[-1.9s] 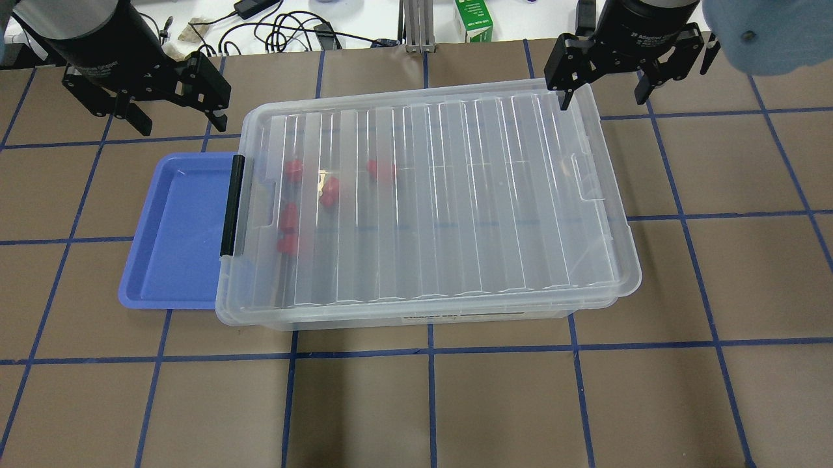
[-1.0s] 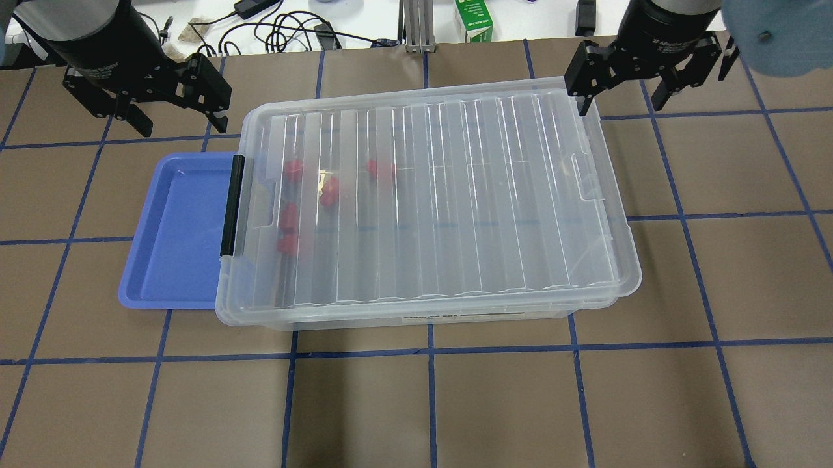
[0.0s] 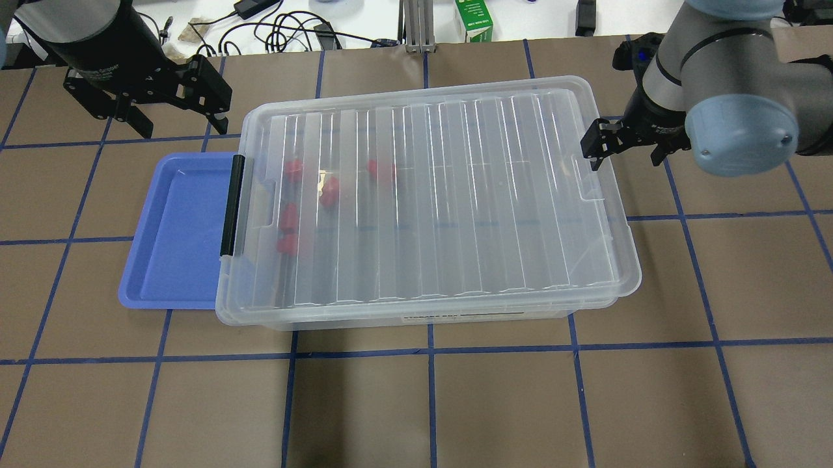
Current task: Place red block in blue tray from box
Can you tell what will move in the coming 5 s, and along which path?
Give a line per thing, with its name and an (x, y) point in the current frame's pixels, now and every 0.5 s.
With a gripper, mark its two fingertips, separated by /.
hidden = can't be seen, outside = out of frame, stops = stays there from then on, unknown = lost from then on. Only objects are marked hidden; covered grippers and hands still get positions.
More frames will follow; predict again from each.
clear plastic box lid: (424, 199) (430, 198) (465, 195) (503, 193) (542, 192) (560, 192) (563, 192) stops
robot's left gripper: (154, 133)/(223, 128) (154, 134)/(223, 129) (156, 134)/(225, 129) (158, 134)/(226, 130) (166, 136)/(233, 132) (212, 153)/(271, 151) (276, 177)/(325, 177) (290, 182)/(336, 184) (299, 192)/(343, 194) (306, 196)/(347, 197) (309, 192)/(350, 196)
robot's right gripper: (594, 165)/(650, 162) (598, 163)/(653, 159) (635, 159)/(689, 154) (679, 157)/(734, 149) (714, 160)/(768, 151) (739, 165)/(794, 154) (734, 154)/(789, 144) (775, 104)/outside (812, 81)/outside (705, 69)/(782, 70) (590, 79)/(663, 79)

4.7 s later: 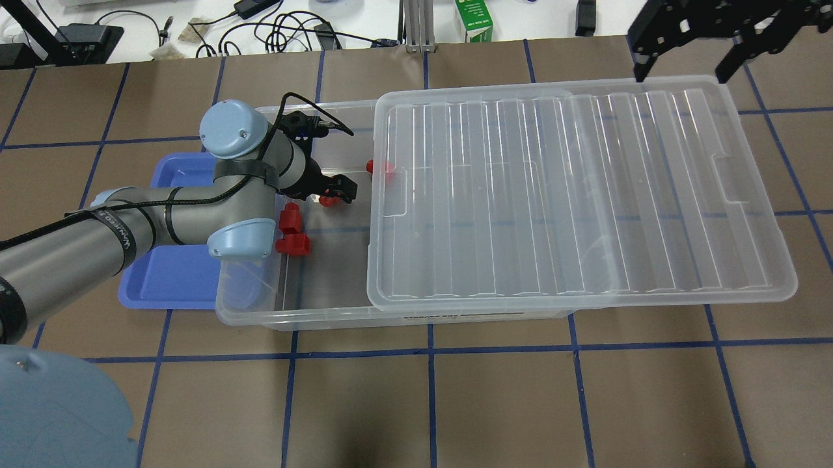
red block: (332, 192) (332, 192) (332, 192) (333, 190) (330, 180) (290, 169) (245, 157) (184, 162) (156, 194) (174, 215) (186, 223)
robot's left gripper: (307, 195)/(348, 197) (310, 192)/(350, 195) (320, 192)/(344, 195) (325, 191)/(340, 193) (320, 180)/(336, 182) (307, 171)/(324, 172) (264, 153)/(283, 153) (166, 161)/(185, 157) (146, 202)/(163, 200) (171, 221)/(185, 221) (176, 224)/(195, 223)
robot's right gripper: (644, 74)/(721, 76) (579, 81)/(651, 80) (579, 93)/(651, 91) (584, 101)/(657, 98) (583, 112)/(656, 109) (581, 125)/(652, 122) (581, 125)/(652, 122) (581, 124)/(652, 121) (649, 101)/(718, 93) (785, 110)/outside (782, 149)/outside

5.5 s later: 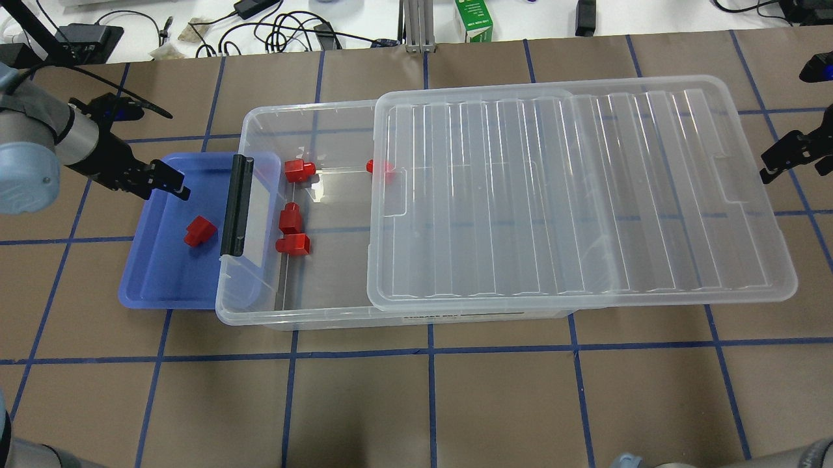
clear plastic box lid: (568, 192) (552, 193) (505, 194) (452, 198) (436, 199) (428, 199) stops
robot's left gripper: (152, 196)/(187, 196) (121, 137)/(169, 135) (180, 119)/(243, 121) (185, 125)/(251, 121) (180, 125)/(247, 120) (170, 121)/(237, 115) (167, 120)/(234, 114) stops
robot's right gripper: (765, 177)/(819, 171) (745, 172)/(799, 166) (692, 166)/(746, 161) (638, 161)/(693, 157) (614, 158)/(668, 155) (623, 138)/(679, 133) (659, 109)/(729, 103) (612, 117)/(687, 116) (558, 127)/(632, 126) stops

